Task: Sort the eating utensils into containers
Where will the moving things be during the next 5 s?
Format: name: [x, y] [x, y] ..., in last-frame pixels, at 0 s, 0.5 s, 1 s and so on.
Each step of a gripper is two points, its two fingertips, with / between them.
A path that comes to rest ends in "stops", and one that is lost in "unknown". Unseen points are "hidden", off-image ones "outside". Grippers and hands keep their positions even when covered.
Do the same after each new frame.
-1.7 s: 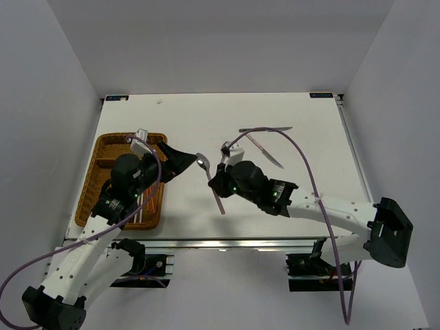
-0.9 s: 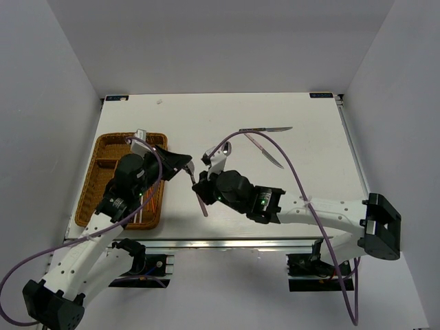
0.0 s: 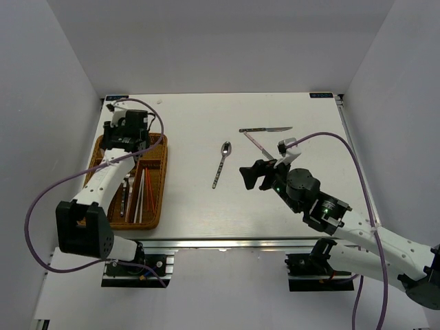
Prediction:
spoon with dark patterned handle: [222, 163] [222, 163] [222, 163] [222, 163] [222, 163] [222, 163] [224, 164] [224, 170] [201, 177] [184, 177] [167, 175]
robot's left gripper: [101, 145]/[102, 145] [89, 157]/[90, 157] [90, 164]/[91, 164] [82, 165]/[95, 160] [70, 144]/[94, 126] [100, 162]/[125, 152] [109, 168]/[134, 159] [146, 170]/[162, 162] [168, 172]/[177, 163] [172, 174]/[177, 170] [166, 168]/[166, 168]
robot's right gripper: [241, 168]/[262, 162] [239, 172]/[259, 165] [236, 175]/[255, 168] [235, 175]/[255, 168] [228, 162]/[250, 161] [216, 158]/[233, 159] [219, 169]/[228, 170] [231, 179]/[232, 179] [206, 184]/[207, 183] [179, 183]/[180, 182] [176, 191]/[192, 181]

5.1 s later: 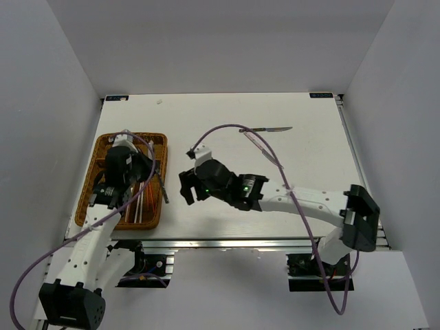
spoon with dark patterned handle: [157, 171] [118, 166] [106, 175] [105, 183] [99, 197] hidden hidden hidden hidden hidden hidden
pink-handled knife: [264, 151] [264, 151] [264, 151] [264, 151] [264, 151] [264, 151] [264, 151] [264, 151] [254, 152] [193, 155] [150, 130]
robot's left gripper: [157, 164]/[157, 164] [97, 154]/[97, 154] [83, 173]/[83, 173] [89, 180]/[91, 179] [79, 177]/[96, 169] [91, 158]/[114, 143] [136, 173]/[157, 167] [143, 175]/[162, 169] [143, 174]/[163, 169] [141, 173]/[161, 168] [140, 172]/[160, 168]
robot's right gripper: [182, 190]/[198, 180] [221, 180]/[239, 173] [233, 179]/[253, 171] [237, 180]/[257, 172] [236, 180]/[256, 172] [250, 158]/[270, 153] [249, 142]/[264, 134] [254, 147]/[261, 142] [250, 146]/[250, 146] [179, 144]/[179, 144] [143, 126]/[144, 125]

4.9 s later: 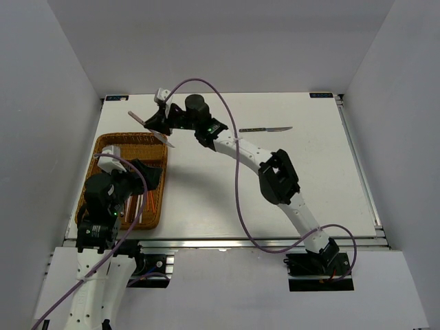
pink-handled knife: [151, 129] [144, 134] [140, 132] [133, 143] [133, 154] stops
robot's left gripper: [140, 172]/[160, 168] [140, 172]/[160, 168] [141, 172]/[161, 168] [142, 172]/[162, 169] [142, 172]/[162, 169] [140, 172]/[160, 168] [124, 179]/[143, 165] [127, 151]/[145, 137] [129, 142]/[146, 127] [224, 111]/[242, 118] [244, 122]/[257, 132]
robot's right gripper: [145, 124]/[145, 123] [139, 128]/[139, 128] [135, 123]/[135, 122] [138, 138]/[140, 133] [138, 142]/[145, 125] [151, 117]/[161, 104] [215, 123]/[234, 123] [269, 151]/[287, 158] [268, 160]/[285, 168] [276, 160]/[293, 166] [273, 174]/[290, 175]

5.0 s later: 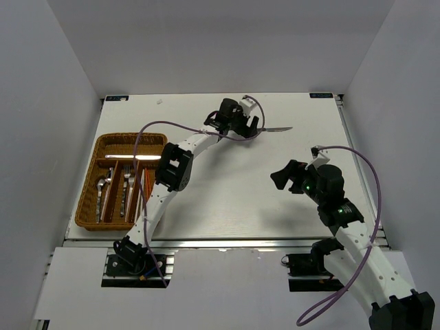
knife with dark patterned handle: [265, 129] [263, 127] [260, 139] [236, 123] [186, 116] [140, 131] [130, 141] [135, 151] stops
robot's left gripper: [244, 123]/[257, 133] [253, 133]/[254, 134] [250, 144]/[250, 144] [230, 132]/[230, 132] [171, 129]/[171, 129] [146, 141]/[146, 141] [144, 148]/[144, 147] [143, 156]/[145, 140] [115, 138]/[122, 114] [109, 167]/[133, 156] [87, 180]/[114, 168]
robot's right gripper: [272, 174]/[289, 176] [271, 175]/[288, 176] [272, 176]/[290, 176] [274, 174]/[292, 174] [274, 174]/[292, 174] [271, 175]/[289, 175] [271, 176]/[288, 176] [270, 176]/[288, 176] [268, 177]/[285, 177] [288, 157]/[310, 157] [296, 171]/[319, 171]

